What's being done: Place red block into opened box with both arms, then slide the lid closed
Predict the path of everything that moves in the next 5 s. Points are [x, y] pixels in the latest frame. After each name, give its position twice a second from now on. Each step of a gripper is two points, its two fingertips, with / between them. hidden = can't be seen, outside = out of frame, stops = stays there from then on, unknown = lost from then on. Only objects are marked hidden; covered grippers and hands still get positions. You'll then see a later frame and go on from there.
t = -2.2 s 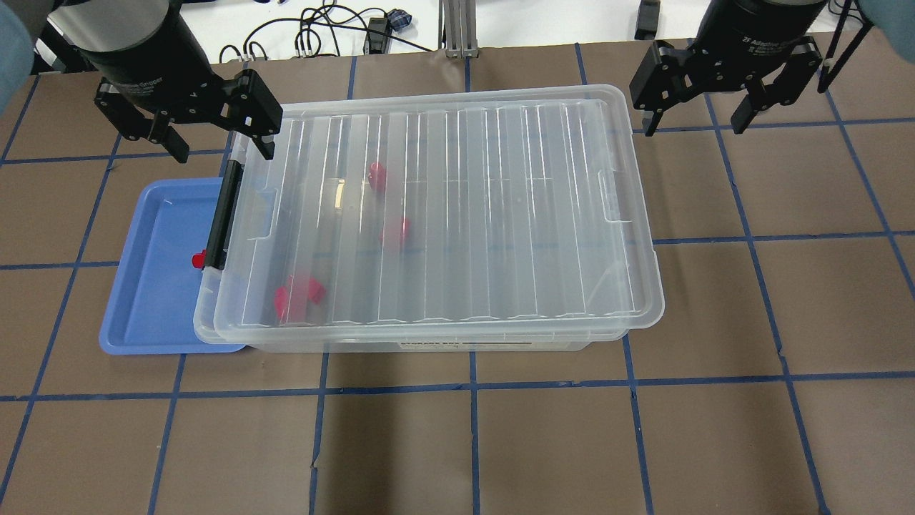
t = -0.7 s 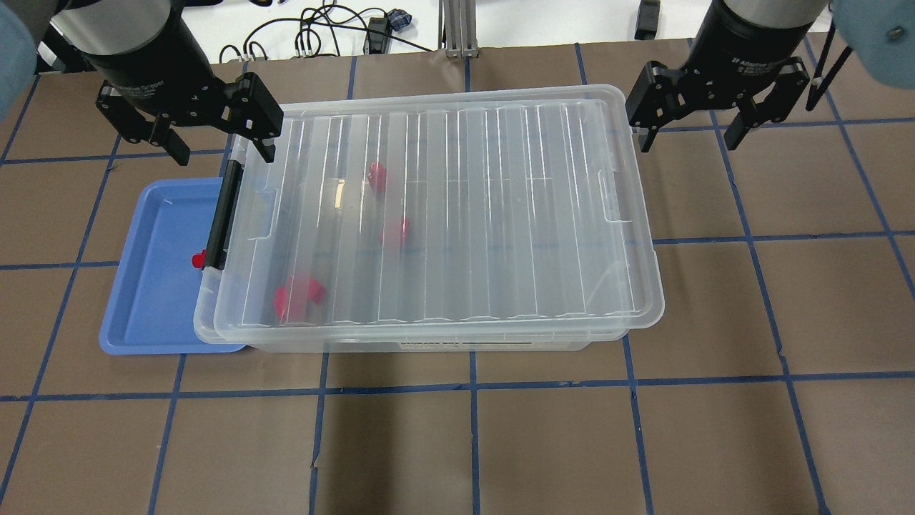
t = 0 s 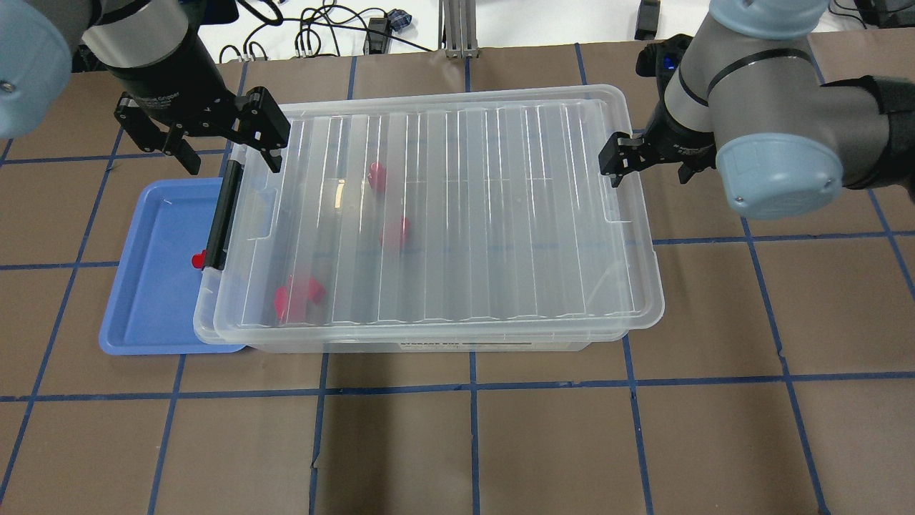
clear plastic lid: [436, 213] [436, 213] [437, 213] [453, 212] [489, 210] [524, 209] [552, 208] [557, 208] [562, 209] [569, 210] [569, 210]
robot's left gripper: [201, 169]/[275, 166] [200, 175]/[270, 175] [170, 177]/[236, 175] [128, 183]/[189, 182] [107, 193]/[160, 197] [129, 220]/[180, 220] [140, 241]/[191, 222] [126, 243]/[176, 219] [150, 275]/[187, 237] [183, 281]/[211, 242] [198, 283]/[222, 245]
robot's right gripper: [617, 178]/[680, 176] [614, 176]/[674, 174] [626, 184]/[686, 180] [649, 184]/[711, 178] [689, 179]/[753, 174] [716, 179]/[781, 175] [733, 173]/[800, 169] [737, 180]/[804, 175] [752, 184]/[819, 174] [756, 175]/[824, 165] [735, 117]/[810, 108]

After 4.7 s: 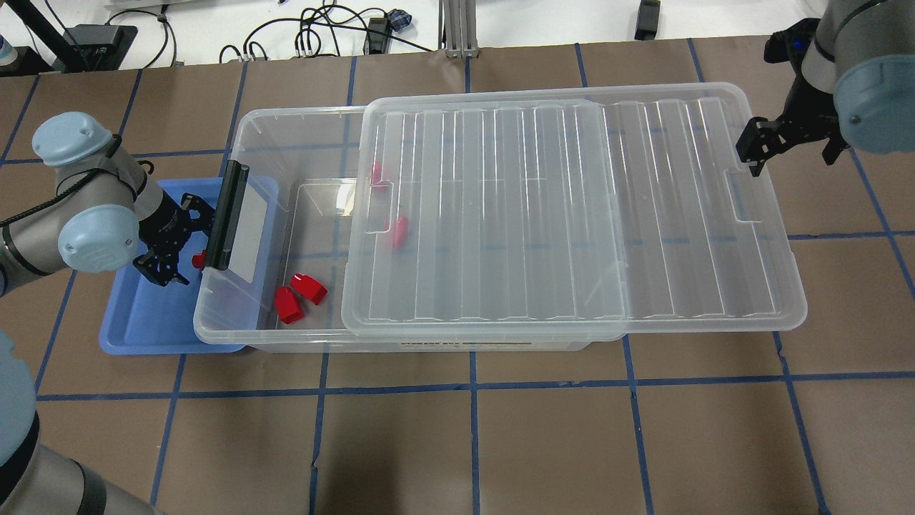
red block: [204, 260] [202, 257] [188, 232] [166, 197] [162, 159] [233, 161] [273, 183] [293, 206] [301, 225] [307, 236] [313, 245]
robot's left gripper: [189, 281]/[216, 240] [214, 279]/[227, 256] [204, 258]/[215, 242] [163, 210]/[178, 195] [158, 172]/[179, 160] [233, 171]/[256, 164] [273, 196]/[294, 191] [288, 215]/[308, 210] [297, 236]/[316, 231] [303, 246]/[322, 241] [306, 248]/[327, 243]
robot's right gripper: [753, 150]/[823, 140] [695, 102]/[772, 97] [640, 108]/[721, 112] [637, 110]/[717, 115] [637, 113]/[717, 117] [637, 114]/[718, 118] [643, 112]/[723, 117] [645, 111]/[726, 116] [647, 110]/[727, 115] [651, 110]/[732, 115] [683, 103]/[764, 110]

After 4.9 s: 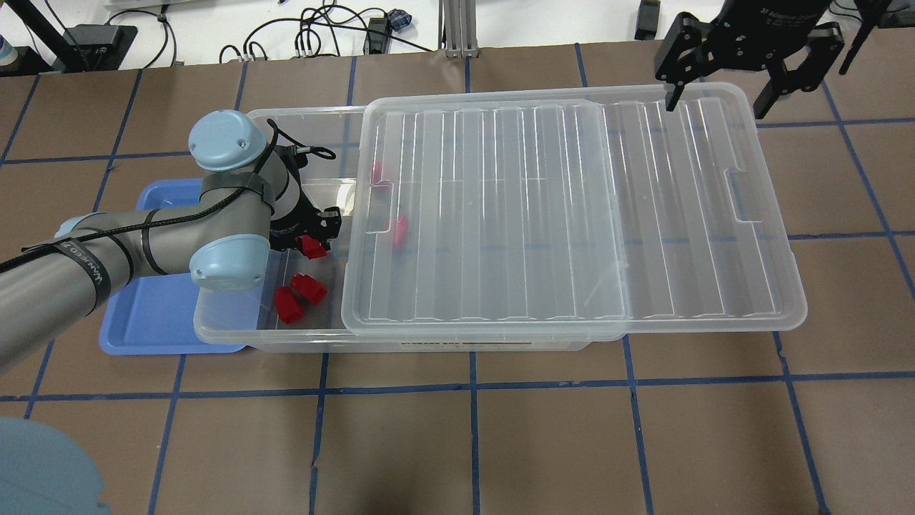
clear plastic lid: [569, 210] [569, 210] [569, 210] [569, 210] [569, 210] [568, 210] [550, 210] [494, 211] [450, 212] [440, 213] [437, 213]
robot's left gripper: [307, 250]/[327, 245] [291, 232]/[337, 221] [273, 209]/[326, 196] [227, 176]/[292, 162] [195, 166]/[268, 156] [199, 158]/[271, 151] [202, 150]/[276, 145] stops
robot's right gripper: [673, 105]/[754, 112] [755, 96]/[837, 101] [840, 112]/outside [821, 170]/[887, 167] [800, 193]/[861, 191] [787, 205]/[846, 204] [759, 203]/[817, 201] [701, 198]/[757, 193] [655, 196]/[712, 189] [656, 166]/[716, 157] [645, 122]/[719, 111]

